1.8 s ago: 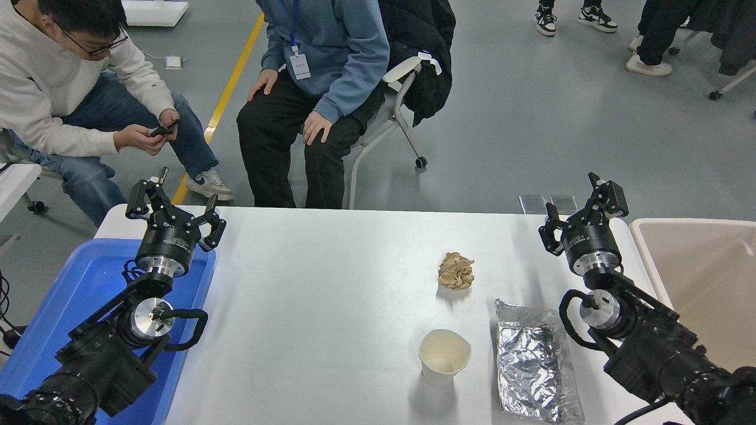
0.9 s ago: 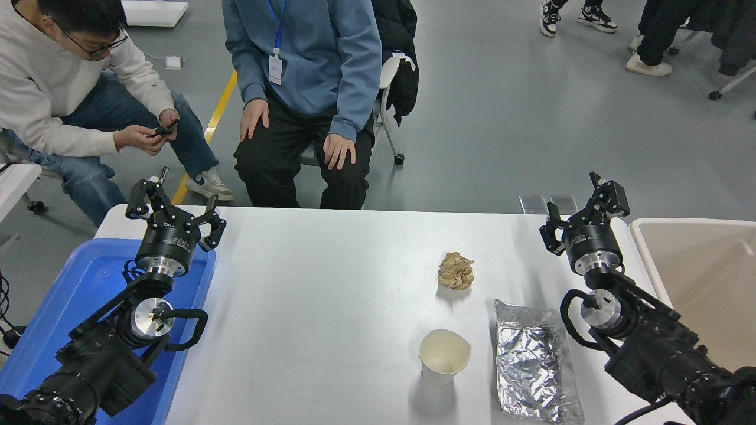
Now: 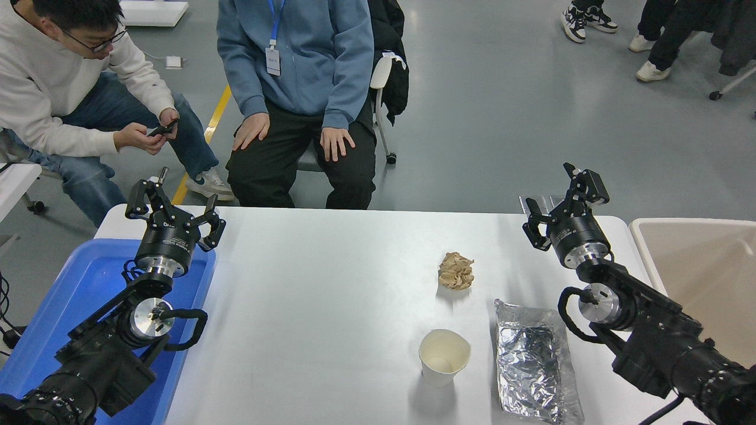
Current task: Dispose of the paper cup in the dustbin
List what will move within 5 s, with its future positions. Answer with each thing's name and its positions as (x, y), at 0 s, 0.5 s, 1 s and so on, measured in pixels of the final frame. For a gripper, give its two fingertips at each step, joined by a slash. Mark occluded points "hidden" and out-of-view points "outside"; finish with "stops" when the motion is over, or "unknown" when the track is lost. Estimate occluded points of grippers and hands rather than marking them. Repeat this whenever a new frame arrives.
white paper cup: (444, 357) (444, 357) (444, 357) (444, 357) (444, 357) (444, 357) (444, 357) (444, 357) (444, 356) (443, 352) (440, 330)
robot's right gripper: (571, 164)/(535, 195) (529, 144)/(509, 184) (464, 168)/(476, 201) (434, 233)/(466, 239) (434, 274)/(471, 268) (435, 329)/(473, 315) (427, 352)/(465, 334) (429, 350)/(464, 332) (449, 348)/(449, 348) (454, 345)/(454, 345) (448, 334)/(448, 334)

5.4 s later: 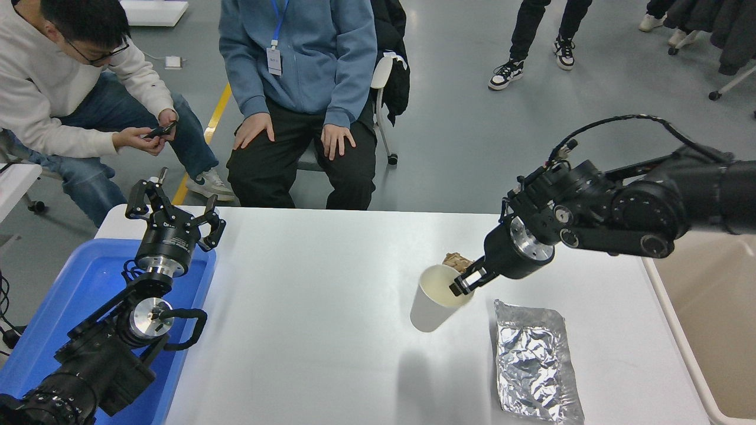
white paper cup: (439, 297) (462, 239) (487, 198) (555, 171) (647, 151) (734, 203) hidden hidden hidden (750, 311) hidden
robot's right gripper: (451, 295)/(451, 295) (472, 230)/(472, 230) (493, 199)/(493, 199) (570, 165)/(570, 165) (666, 161)/(666, 161) (750, 207)/(750, 207) outside outside outside outside outside

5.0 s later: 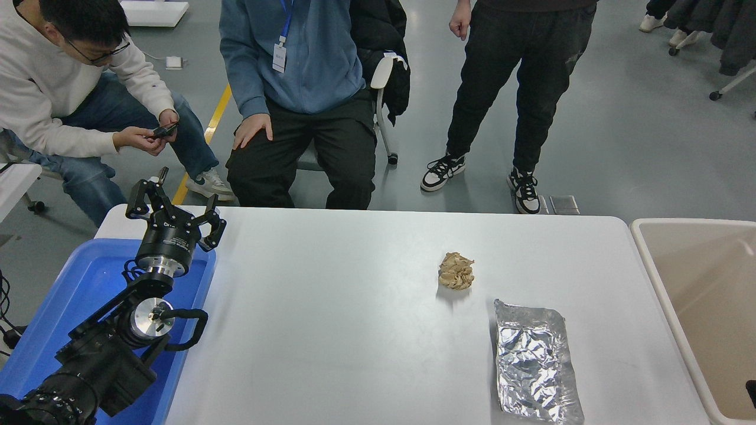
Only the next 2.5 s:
robot's right gripper: outside outside (753, 251)/(730, 291) (708, 195)/(668, 227) (619, 164)/(580, 195) (602, 167)/(566, 198)

